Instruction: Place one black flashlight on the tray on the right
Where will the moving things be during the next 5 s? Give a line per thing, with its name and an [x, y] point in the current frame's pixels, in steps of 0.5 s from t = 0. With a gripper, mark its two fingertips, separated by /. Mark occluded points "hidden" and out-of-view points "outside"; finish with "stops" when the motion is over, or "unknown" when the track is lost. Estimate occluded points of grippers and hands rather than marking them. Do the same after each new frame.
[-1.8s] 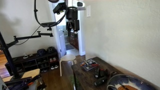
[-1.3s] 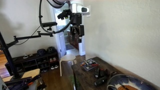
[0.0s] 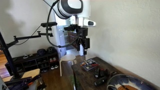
gripper: [85, 54]/[79, 51] [91, 64]/[85, 58] [94, 69]/[88, 63] [95, 69]/[88, 63] [93, 77]/[87, 69] [93, 84]/[87, 75] [96, 86]/[89, 77] [101, 88]/[93, 79] [105, 88]/[96, 79] [104, 87]/[96, 79] [103, 87]/[96, 80]

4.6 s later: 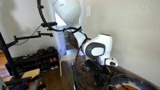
black flashlight: [100, 81] [101, 81] [101, 81] [100, 80] [101, 76] [106, 74] [112, 76] [119, 80] [121, 82] [121, 84] [121, 85]
gripper: [104, 87]/[96, 79] [102, 87]/[96, 80] [101, 86]/[98, 82] [100, 85]/[97, 81] [101, 80]/[97, 77] [107, 79]/[103, 75] [114, 81]/[109, 78] [121, 85]/[116, 81] [124, 87]/[119, 83] [125, 88]/[117, 83] [126, 86]/[114, 77]

